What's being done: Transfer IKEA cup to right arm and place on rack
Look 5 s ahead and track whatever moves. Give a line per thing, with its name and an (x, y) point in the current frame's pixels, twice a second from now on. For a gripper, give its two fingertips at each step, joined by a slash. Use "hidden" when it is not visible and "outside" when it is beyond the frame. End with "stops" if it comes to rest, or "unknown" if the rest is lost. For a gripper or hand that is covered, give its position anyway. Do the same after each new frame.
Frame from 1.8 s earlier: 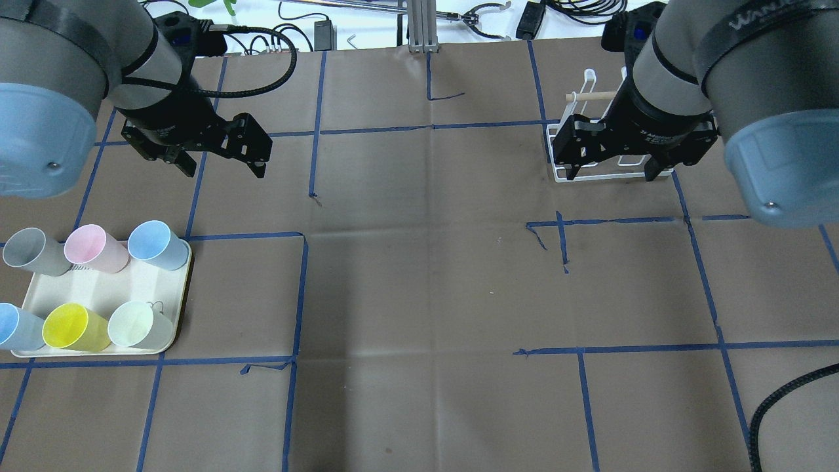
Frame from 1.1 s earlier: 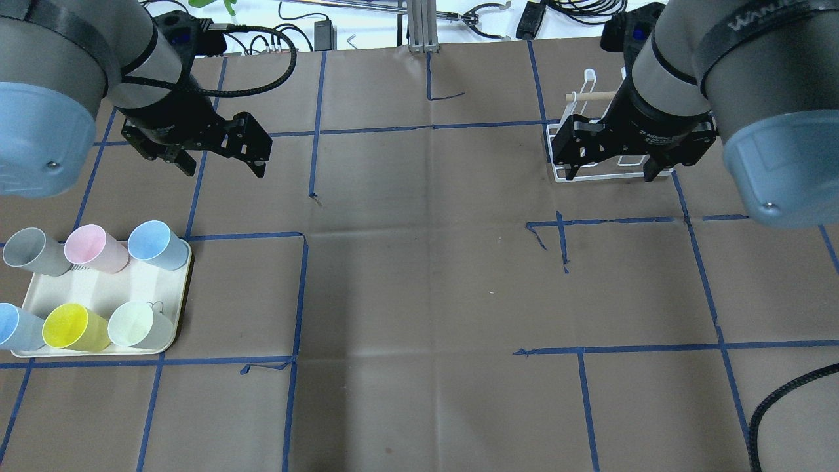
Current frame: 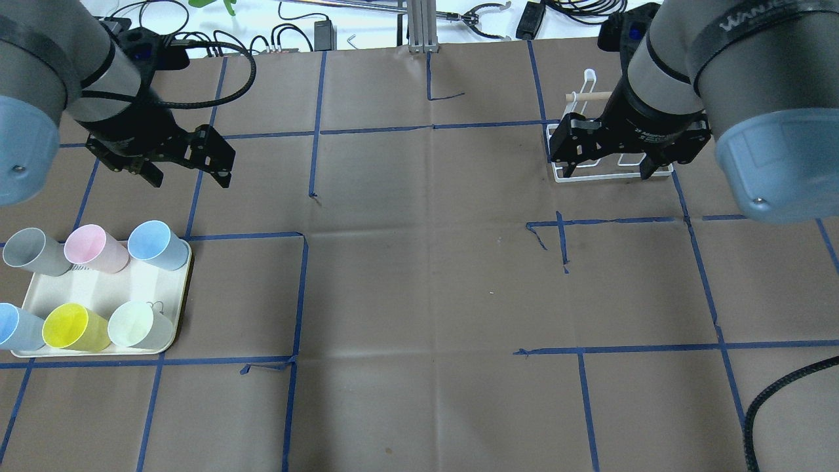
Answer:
light blue cup: (157, 245) (157, 245) (157, 245) (157, 245) (158, 247) (159, 249) (141, 237) (99, 194) (135, 146) (174, 102) (240, 77)
robot's left gripper: (148, 184)/(210, 184) (90, 202)/(149, 201) (110, 223)/(163, 221) (141, 242)/(188, 241) (147, 251)/(192, 250) (157, 250)/(181, 249) (156, 232)/(157, 232) (114, 186)/(115, 186) (134, 142)/(135, 142) (189, 79)/(190, 79) (265, 67)/(266, 67)
robot's right gripper: (567, 171)/(637, 174) (539, 144)/(603, 167) (512, 114)/(558, 160) (501, 114)/(532, 167) (491, 130)/(512, 185) (487, 129)/(506, 181) (486, 128)/(505, 180) (481, 121)/(500, 173) (465, 116)/(483, 167) (446, 127)/(464, 177) (447, 125)/(464, 176)

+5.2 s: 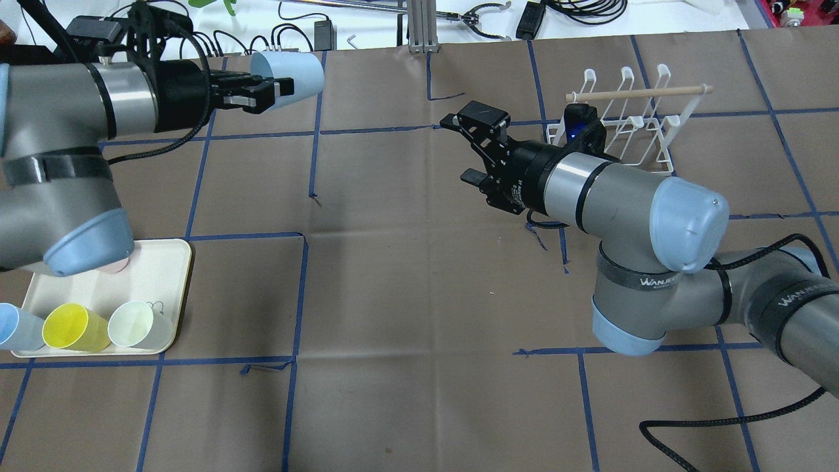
light blue cup: (288, 76) (341, 111) (375, 135) (392, 143) (399, 146) stops
robot's left gripper: (291, 84)/(292, 84) (344, 130)/(345, 131) (377, 158)/(378, 159) (397, 169)/(398, 170) (398, 168)/(399, 169) (398, 168)/(399, 169) (398, 168)/(399, 169) (398, 167)/(399, 168) (398, 166)/(398, 167) (395, 156)/(398, 160) (376, 138)/(401, 177)
robot's right gripper: (446, 121)/(464, 172) (450, 109)/(457, 164) (444, 104)/(449, 160) (425, 98)/(431, 154) (423, 99)/(428, 155) (414, 104)/(420, 160) (406, 107)/(413, 163) (400, 111)/(408, 167) (398, 114)/(404, 159) stops

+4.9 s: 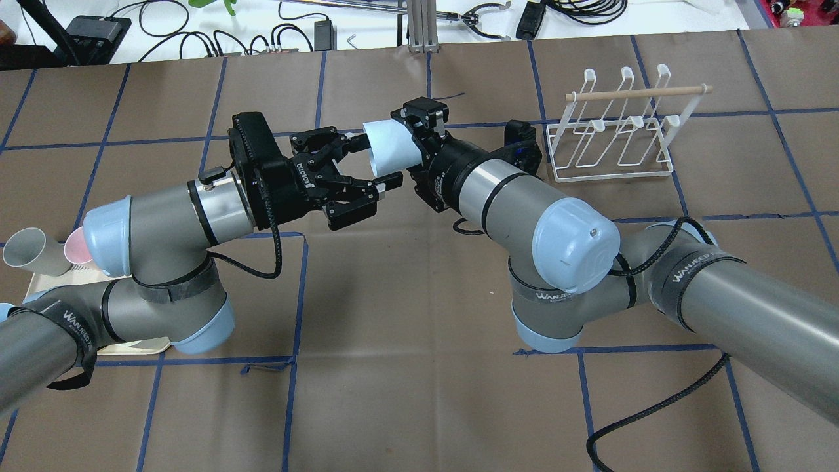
light blue cup: (399, 146) (407, 131) (455, 91) (519, 66) (589, 39) (598, 35) (605, 33) (596, 51) (589, 66) (579, 93) (579, 93)
robot's left gripper: (379, 140)/(402, 175) (340, 127)/(371, 170) (304, 100)/(337, 136) (263, 39)/(304, 57) (221, 56)/(275, 53) (196, 151)/(257, 141) (160, 187)/(227, 180) (82, 243)/(147, 237) (57, 296)/(121, 288) (96, 310)/(153, 304) (125, 318)/(177, 316)
robot's right gripper: (398, 115)/(403, 155) (404, 102)/(409, 143) (453, 58)/(468, 94) (501, 40)/(533, 55) (577, 23)/(615, 23) (596, 19)/(633, 14) (582, 21)/(617, 15) (573, 42)/(607, 37) (570, 56)/(604, 51) (567, 55)/(613, 49) (567, 37)/(614, 31)

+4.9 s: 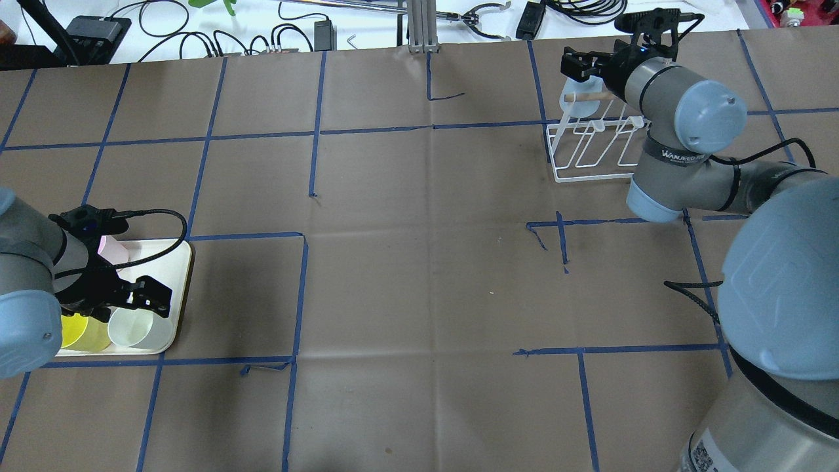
white cup: (140, 325) (140, 325) (140, 325) (122, 300) (96, 266) (83, 200) (109, 161) (183, 116) (268, 68) (327, 56) (364, 74)
robot's left gripper: (123, 318)/(176, 316) (131, 321)/(180, 321) (139, 323)/(173, 323) (143, 315)/(144, 315) (115, 274)/(117, 274) (98, 195)/(99, 195) (134, 140)/(136, 140) (207, 65)/(208, 65) (284, 41)/(285, 42) (333, 75)/(334, 75) (362, 89)/(362, 90)
robot's right gripper: (569, 40)/(616, 33) (542, 16)/(590, 17) (532, 4)/(574, 25) (485, 23)/(521, 60) (460, 23)/(486, 76) (467, 34)/(485, 93) (476, 51)/(492, 110) (479, 50)/(492, 110) (480, 49)/(489, 111) (478, 55)/(484, 117) (477, 67)/(477, 129)

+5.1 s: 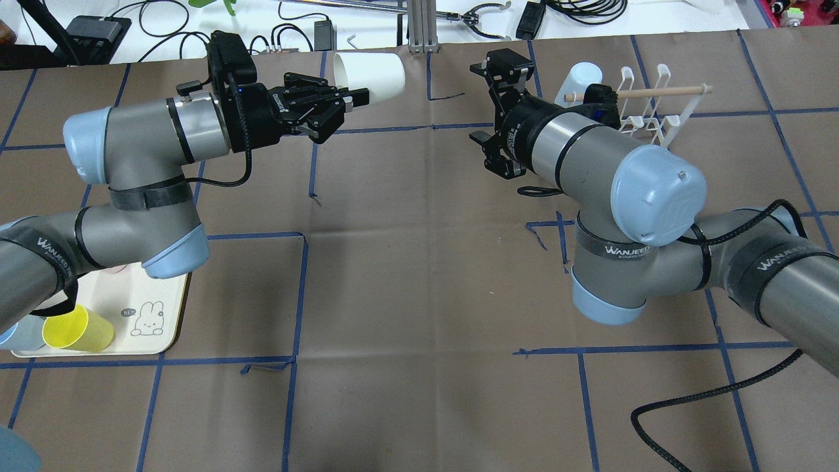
white cup: (370, 77) (382, 85) (393, 92) stops
robot's left gripper: (366, 92)/(367, 93) (386, 108)/(387, 109) (398, 113)/(399, 114) (399, 114)/(399, 115) (399, 113)/(399, 114) (399, 112)/(399, 114) (399, 112)/(399, 113) (398, 111)/(399, 112) (398, 110)/(399, 111) (398, 109)/(399, 111) (390, 100)/(402, 116)
robot's right gripper: (477, 69)/(475, 130) (470, 61)/(469, 123) (453, 61)/(450, 123) (450, 65)/(446, 126) (441, 71)/(437, 131) (436, 66)/(433, 127) (420, 61)/(417, 122) (411, 60)/(409, 121) (407, 62)/(406, 122) (403, 69)/(402, 113) (403, 69)/(402, 113)

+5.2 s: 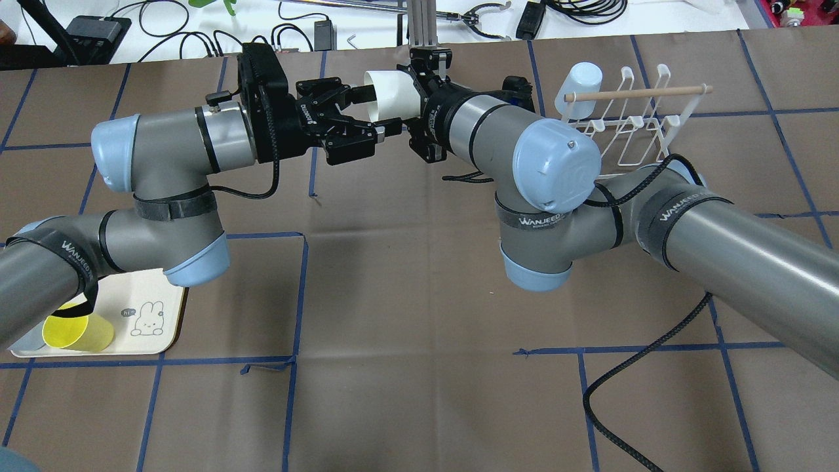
white cup: (399, 94) (438, 80) (477, 67) (530, 50) (600, 31) (658, 16) (669, 19) (669, 32) (666, 47) (665, 62) (658, 83)
robot's left gripper: (381, 93)/(401, 122) (323, 75)/(350, 107) (281, 48)/(313, 71) (244, 42)/(288, 47) (239, 80)/(288, 76) (223, 111)/(278, 105) (187, 123)/(250, 118) (182, 158)/(247, 153) stops
robot's right gripper: (404, 69)/(403, 113) (415, 63)/(415, 107) (463, 39)/(476, 78) (518, 21)/(547, 44) (592, 3)/(629, 8) outside (650, 2)/outside (649, 21)/(681, 16) (646, 37)/(678, 32) (647, 48)/(678, 44) (645, 48)/(687, 43)

